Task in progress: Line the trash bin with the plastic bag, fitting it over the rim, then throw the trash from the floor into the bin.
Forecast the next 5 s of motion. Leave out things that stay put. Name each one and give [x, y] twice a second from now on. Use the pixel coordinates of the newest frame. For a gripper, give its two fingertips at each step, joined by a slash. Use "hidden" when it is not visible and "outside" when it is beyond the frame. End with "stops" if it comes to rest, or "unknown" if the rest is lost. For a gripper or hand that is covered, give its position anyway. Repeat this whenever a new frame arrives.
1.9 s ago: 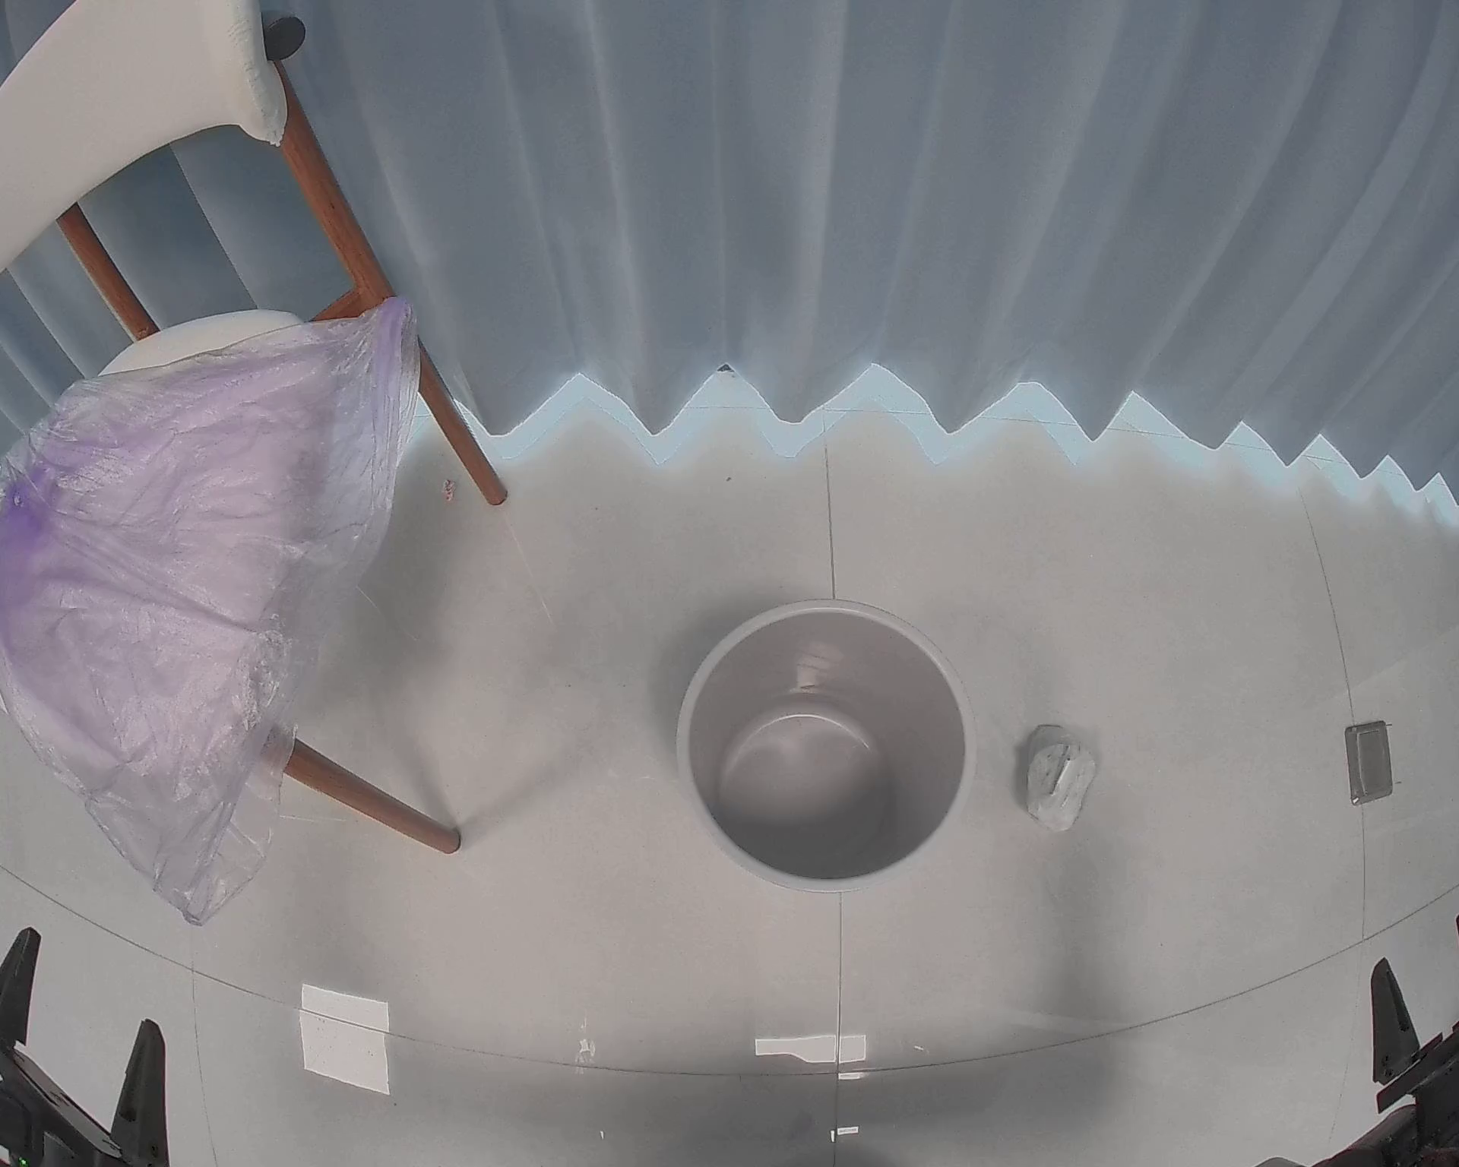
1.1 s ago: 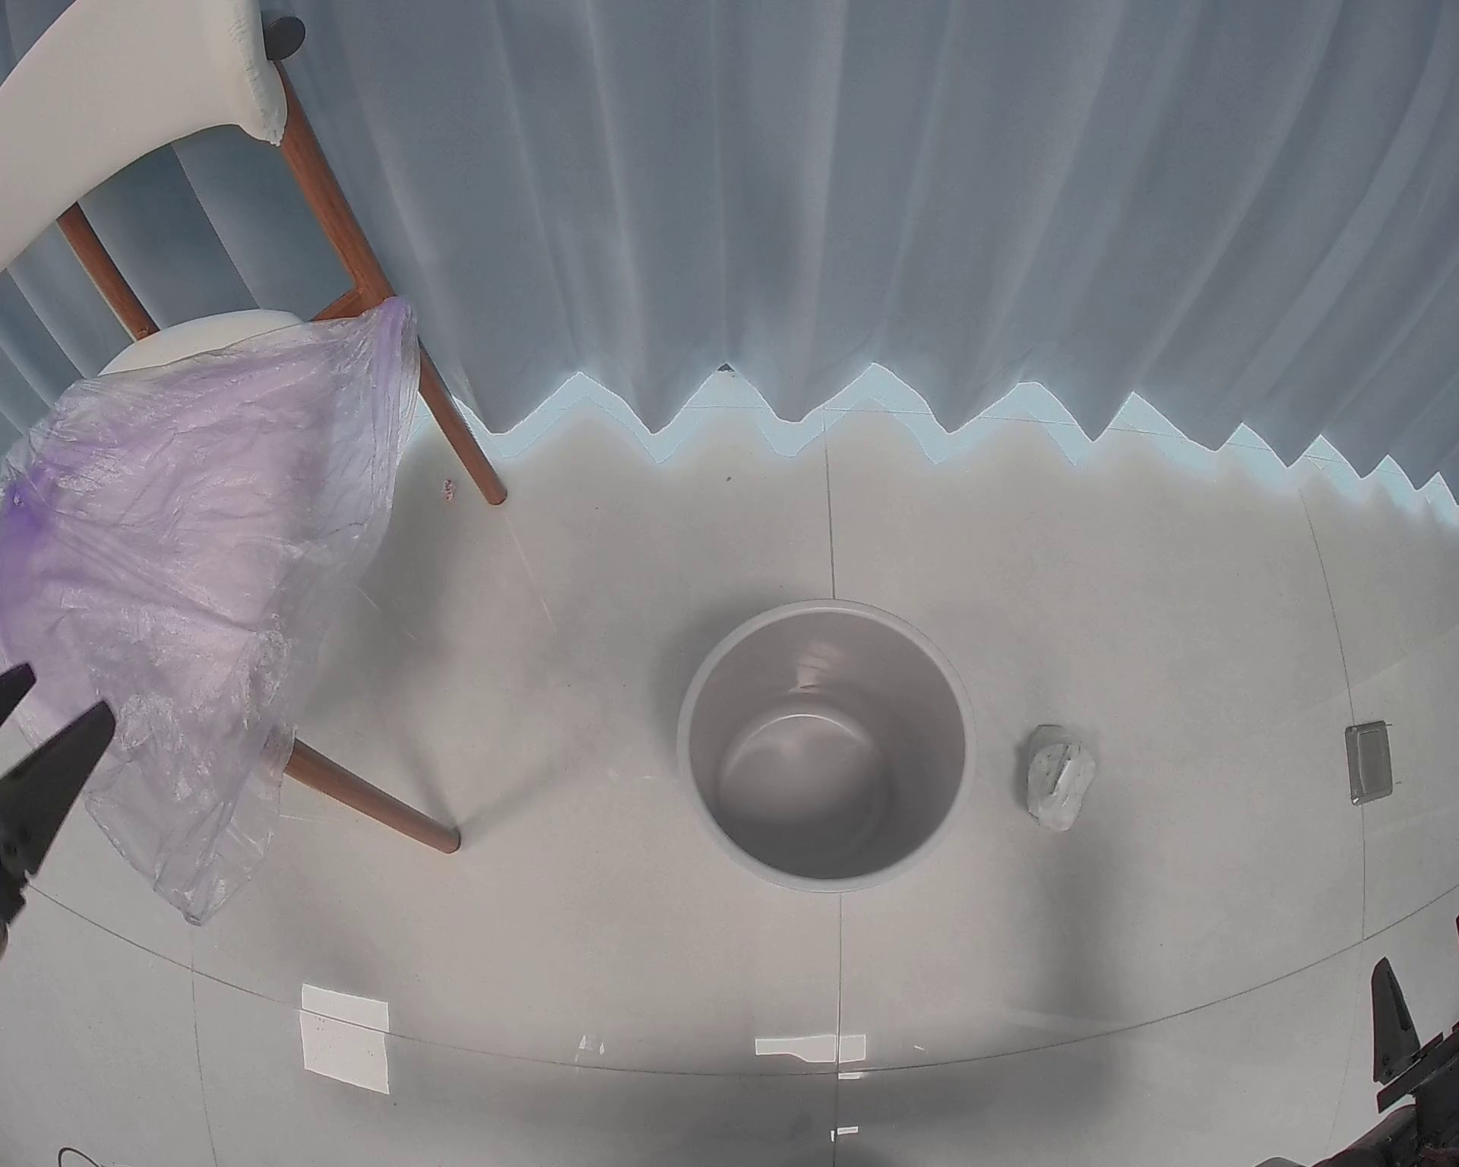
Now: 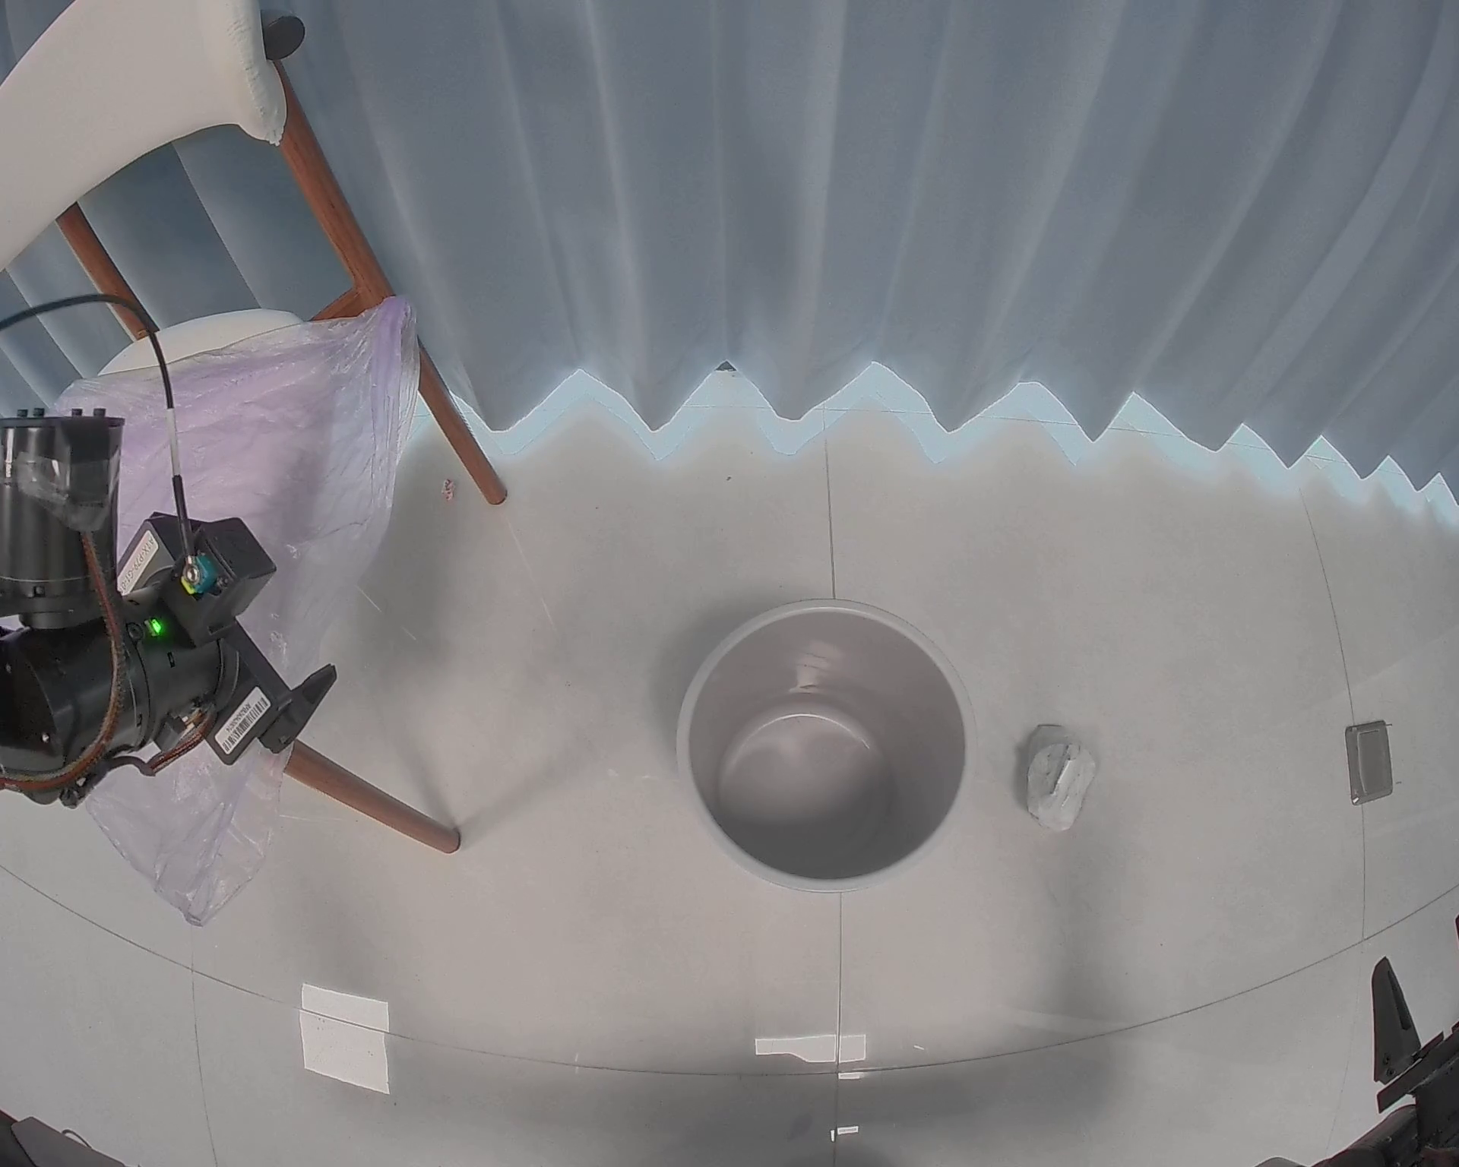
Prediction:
purple plastic bag: [201, 570] [201, 570] [201, 570] [203, 563] [213, 551] [254, 522] [324, 454] [491, 458] [742, 572] [837, 588] [826, 577]
robot's left gripper: [230, 545]/[328, 675] [260, 556]/[338, 691] [238, 591]/[302, 733] [219, 621]/[259, 703] [261, 619]/[267, 625] [305, 501]/[311, 502] [292, 301]/[294, 295] [546, 206]/[548, 196] [828, 312]/[835, 304] [848, 412]/[855, 409] [778, 501]/[784, 502]

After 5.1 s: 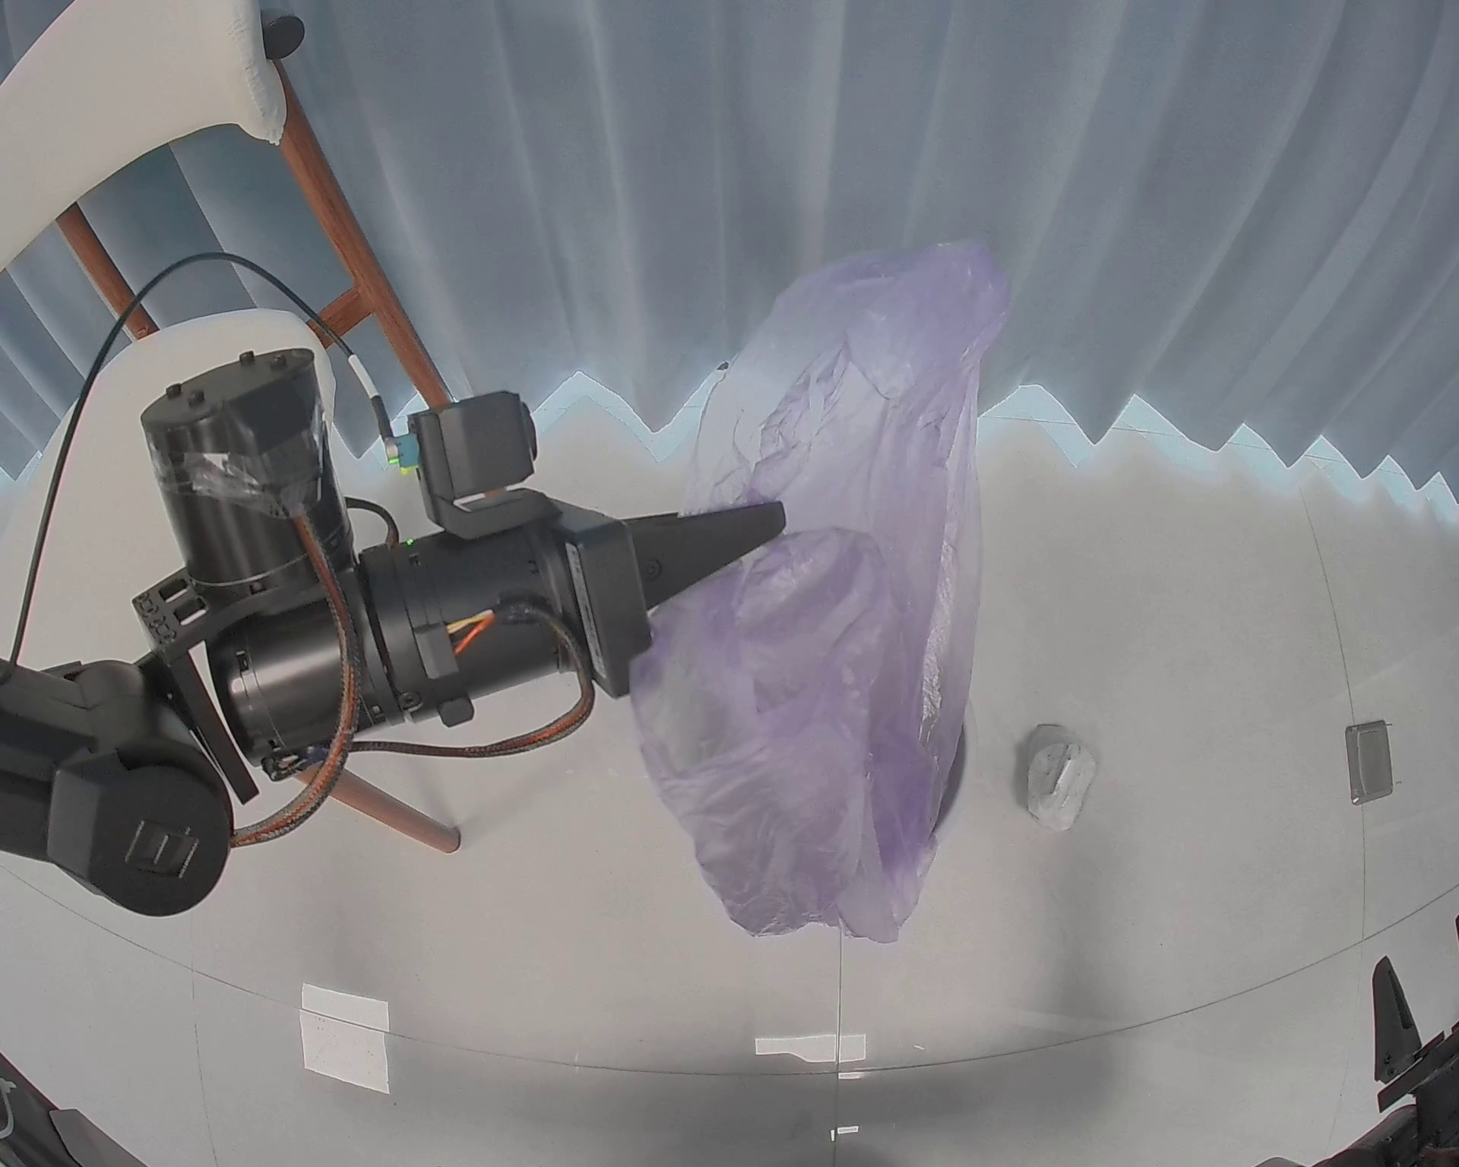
purple plastic bag: [825, 593] [780, 615] [809, 615] [841, 665] [856, 737] [853, 768] [851, 794] stops
round gray trash bin: [823, 743] [823, 743] [823, 748] [823, 814] [823, 839] stops
robot's left gripper: [772, 520]/[778, 522] [752, 490]/[758, 492] [801, 458]/[807, 459] [806, 475]/[813, 477] [865, 792]/[871, 798] [834, 918]/[839, 924] [812, 937]/[817, 943] [813, 952]/[819, 959] [822, 969]/[827, 976] stops
robot's right gripper: [1385, 965]/[1457, 924] [1385, 965]/[1457, 924] [1385, 965]/[1457, 924] [1385, 965]/[1457, 924] [1384, 966]/outside [1377, 973]/[1453, 923] [1420, 874]/[1456, 842] [1237, 691]/[1291, 702] [1049, 616]/[1135, 625] [977, 599]/[1074, 599] [967, 533]/[1067, 543]

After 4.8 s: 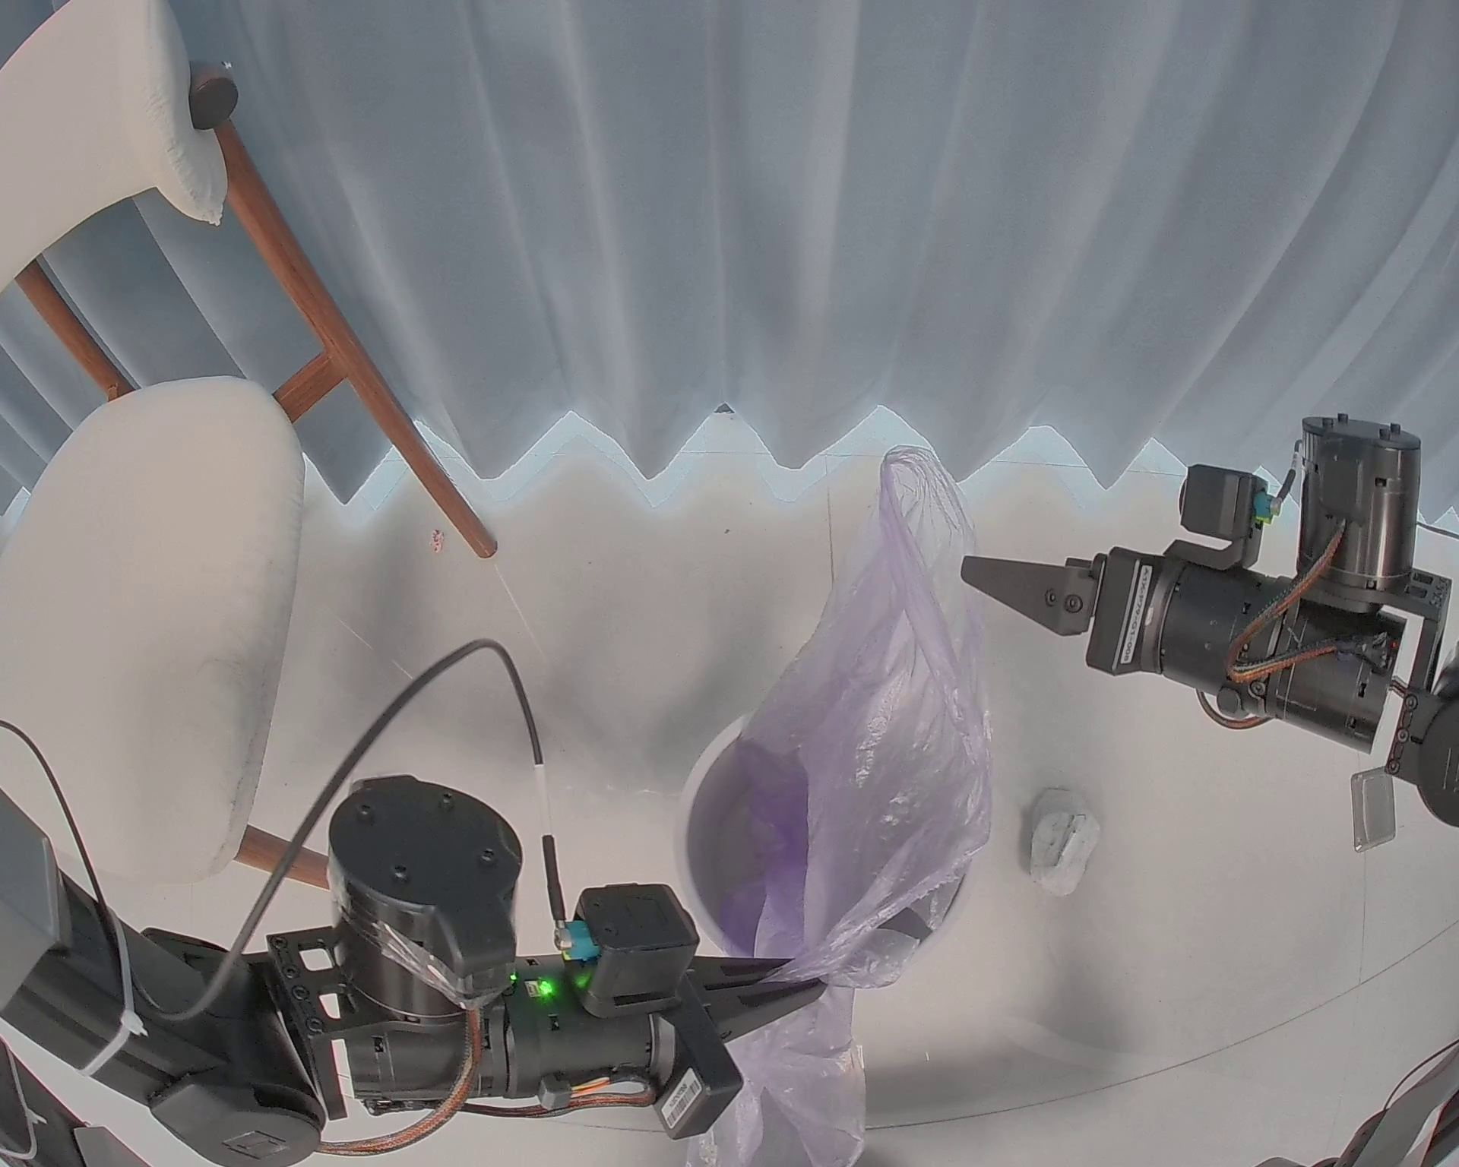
purple plastic bag: [855, 802] [862, 802] [869, 802] [865, 795] [859, 795] [872, 807] [883, 817] [884, 821] [885, 820] [886, 817] [870, 825]
robot's left gripper: [818, 976]/[823, 983] [815, 979]/[820, 987] [814, 978]/[819, 985] [811, 970]/[817, 977] [817, 979]/[822, 986] [823, 990]/[827, 997] [787, 930]/[861, 1038] [693, 895]/[799, 1034] [683, 873]/[792, 1008] [708, 863]/[810, 983] [733, 912]/[738, 918]
robot's right gripper: [973, 572]/[1072, 577] [962, 567]/[1063, 570] [981, 603]/[1080, 602] [968, 660]/[1068, 648] [929, 704]/[1032, 683] [948, 704]/[996, 694] [966, 722]/[972, 720] [974, 730]/[980, 729] [975, 725]/[981, 724] stops

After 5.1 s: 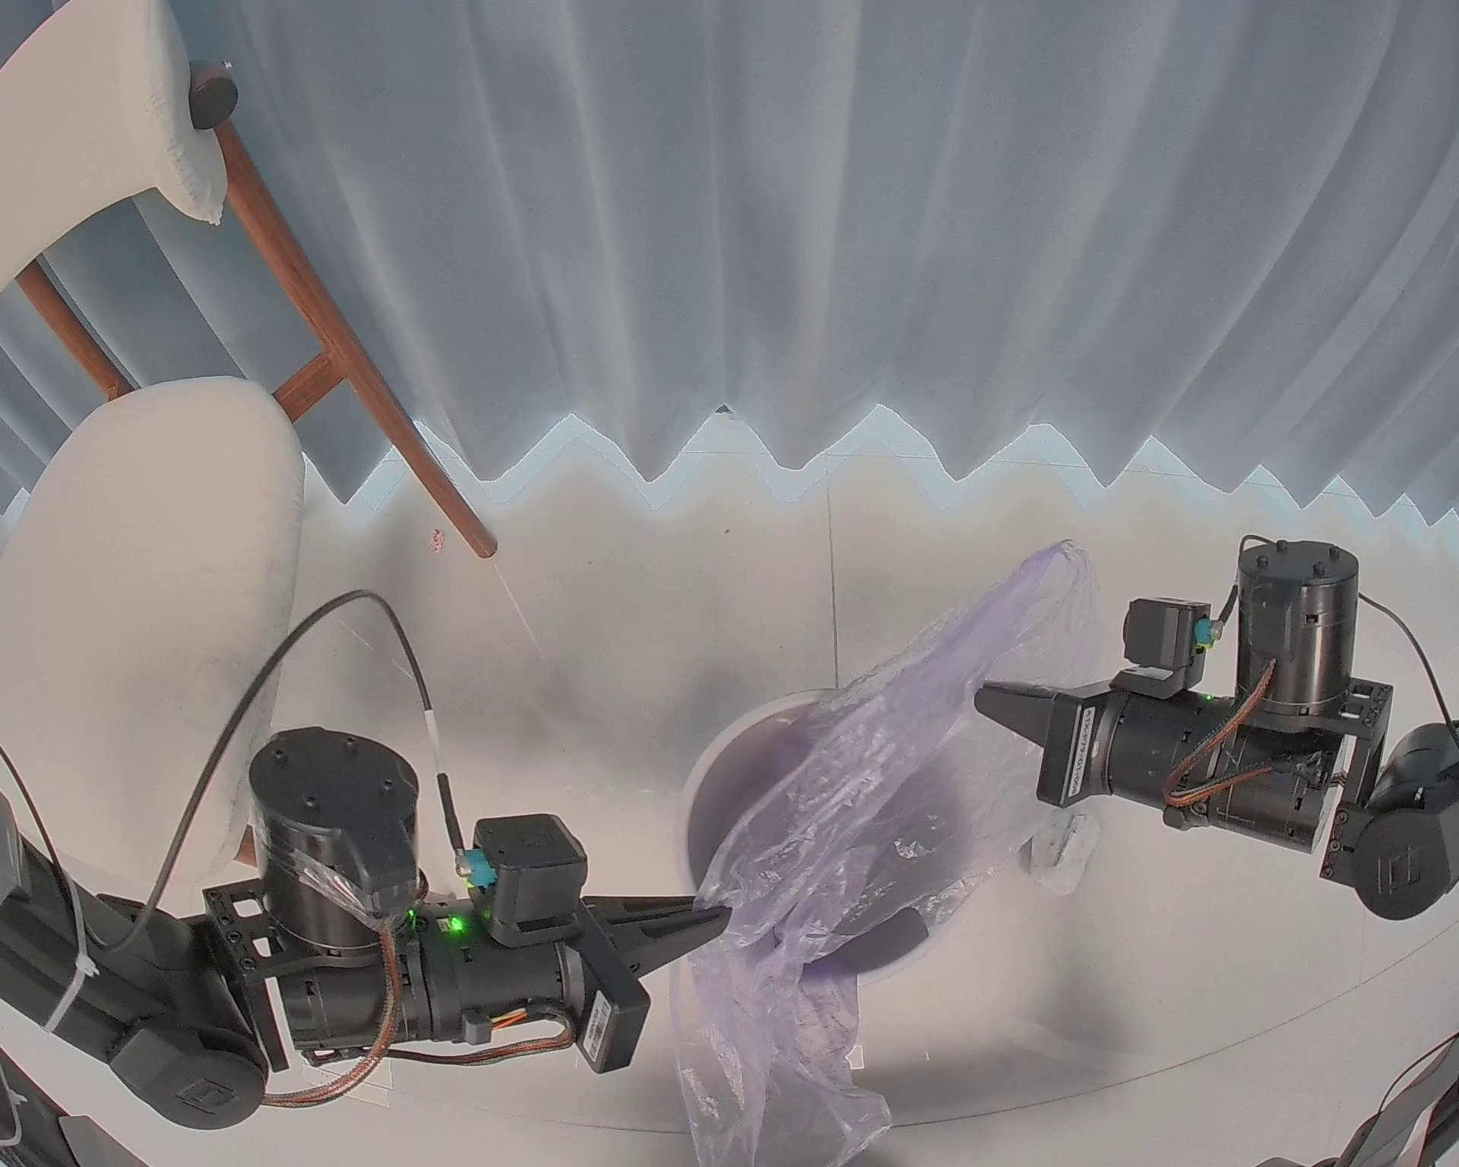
purple plastic bag: [866, 827] [837, 816] [840, 813] [843, 810] [850, 792] [859, 771] [867, 753] stops
robot's left gripper: [720, 913]/[725, 919] [625, 885]/[630, 890] [625, 845]/[631, 848] [638, 793]/[642, 791] [630, 891]/[635, 891] [676, 800]/[682, 800] [690, 771]/[695, 770] [694, 773]/[700, 772] [702, 770]/[708, 769] [702, 770]/[708, 770] [699, 784]/[705, 784]
robot's right gripper: [985, 703]/[991, 701] [1042, 658]/[1047, 658] [1042, 672]/[1048, 672] [1019, 711]/[1024, 711] [974, 823]/[979, 822] [990, 771]/[995, 771] [1023, 689]/[1028, 689] [989, 691]/[1067, 720] [976, 807]/[1055, 875] [890, 787]/[974, 856] [893, 786]/[908, 799]

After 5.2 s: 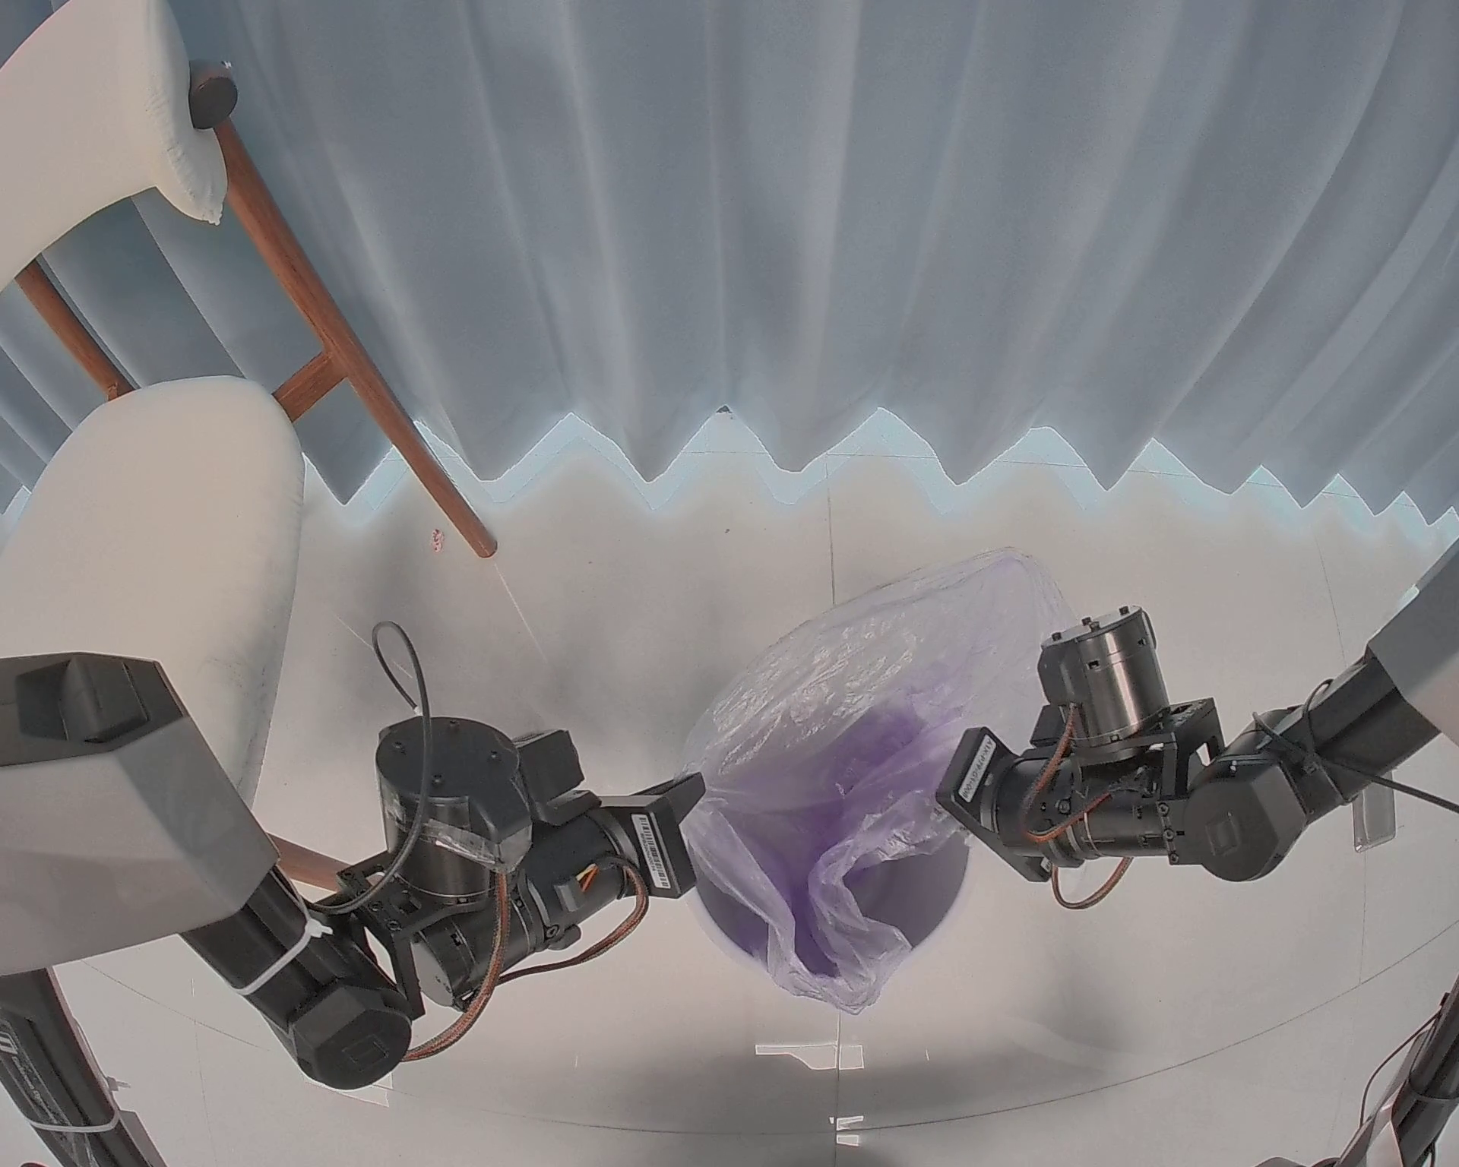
purple plastic bag: [869, 748] [882, 834] [884, 898] [884, 878] [889, 852] [889, 848] [889, 848] [887, 844] [877, 834] [869, 809] [849, 772]
robot's left gripper: [694, 786]/[699, 786] [637, 887]/[642, 889] [581, 946]/[586, 949] [575, 926]/[606, 944] [542, 869]/[652, 943] [584, 832]/[693, 937] [666, 796]/[767, 895] [743, 834]/[748, 839] [735, 823]/[740, 827] [732, 785]/[737, 786] [691, 714]/[694, 711]
robot's right gripper: [923, 811]/[928, 815] [1023, 905]/[1028, 906] [1033, 953]/[1039, 953] [1012, 936]/[1057, 940] [1030, 934]/[1116, 931] [1065, 891]/[1144, 892] [1077, 885]/[1154, 887] [1075, 864]/[1160, 854] [1025, 774]/[1094, 770] [1030, 710]/[1033, 713] [1026, 668]/[1029, 672]

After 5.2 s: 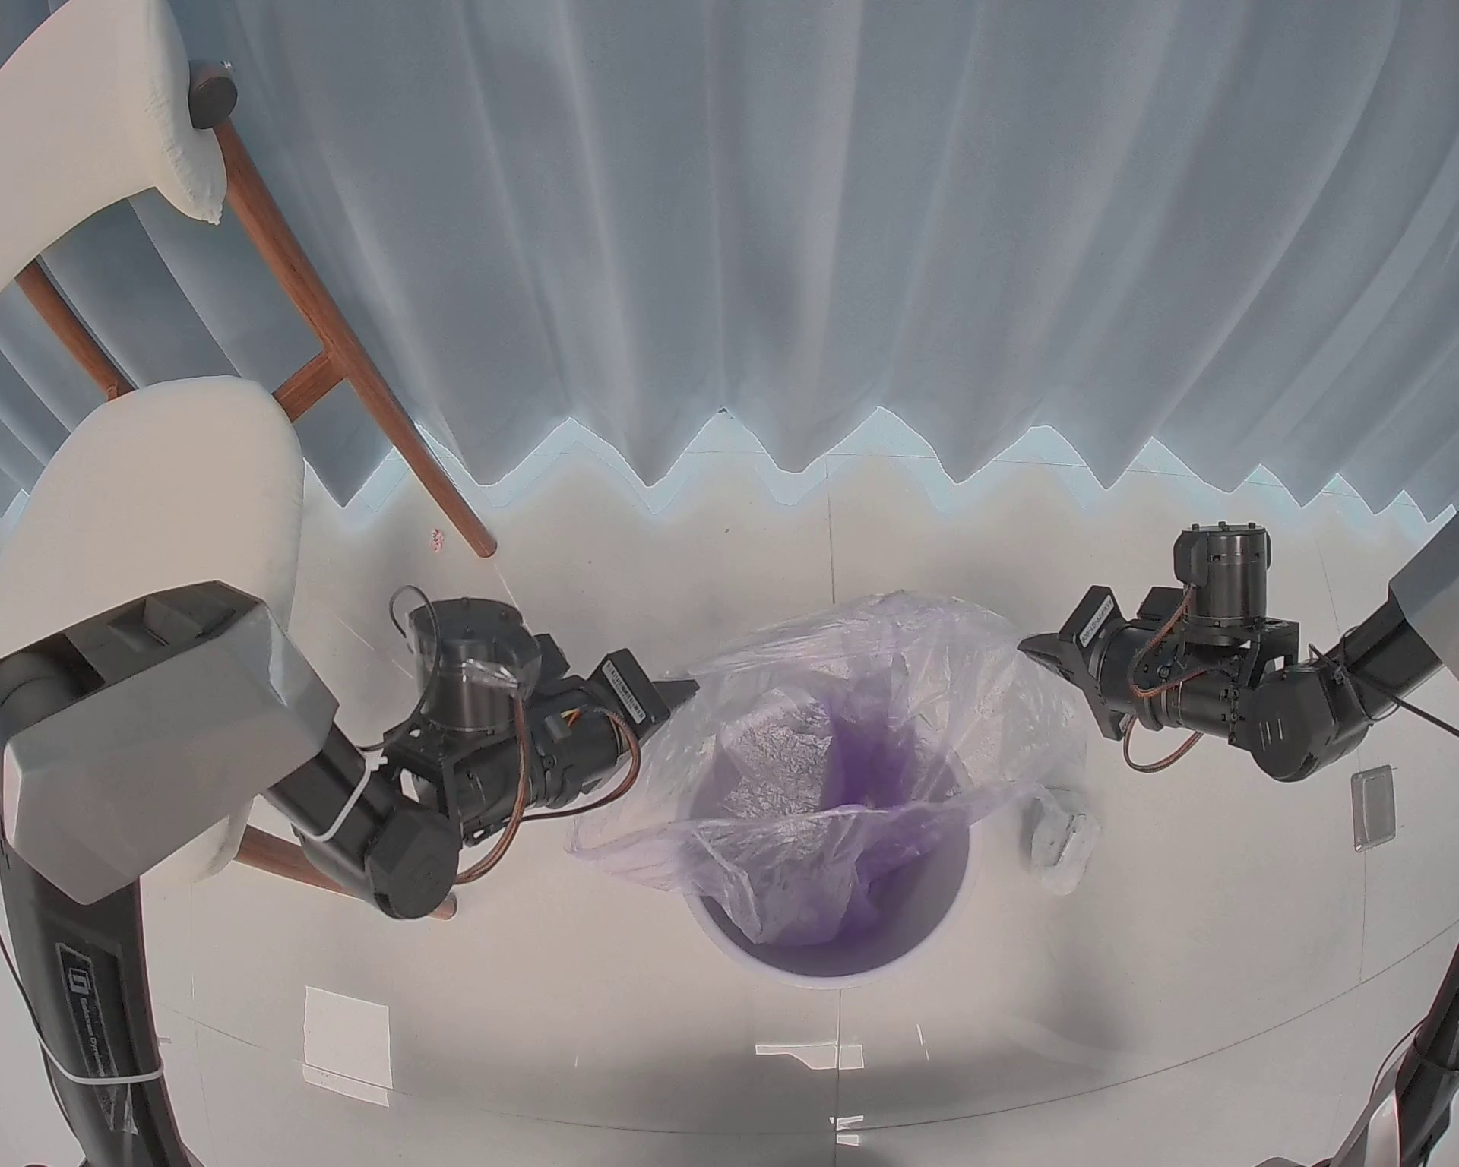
purple plastic bag: [841, 757] [825, 732] [821, 753] [824, 777] [818, 778] [816, 777] [816, 777] [824, 782] [830, 793] [830, 808] [830, 823]
robot's left gripper: [691, 689]/[694, 685] [723, 649]/[726, 645] [706, 676]/[709, 673] [686, 751]/[689, 748] [628, 781]/[692, 721] [593, 700]/[645, 625] [648, 660]/[721, 639] [730, 754]/[783, 756] [805, 899]/[809, 900] [815, 984]/[819, 986] [824, 998]/[828, 1001]
robot's right gripper: [1025, 651]/[1028, 656] [1006, 625]/[1009, 629] [1015, 665]/[1018, 669] [1039, 706]/[1042, 710] [1036, 680]/[1090, 753] [1065, 671]/[1114, 755] [1078, 675]/[1126, 760] [1078, 687]/[1126, 772] [1047, 713]/[1100, 798] [957, 718]/[1033, 788] [916, 735]/[1002, 777]

